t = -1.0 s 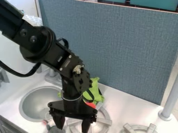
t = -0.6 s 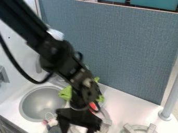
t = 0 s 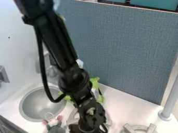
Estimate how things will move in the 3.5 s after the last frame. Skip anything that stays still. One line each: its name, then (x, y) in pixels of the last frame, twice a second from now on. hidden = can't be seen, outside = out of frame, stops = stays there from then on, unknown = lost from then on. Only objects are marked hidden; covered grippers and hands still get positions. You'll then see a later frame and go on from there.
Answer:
red object: hidden hidden hidden hidden hidden (139, 132) hidden (157, 131)

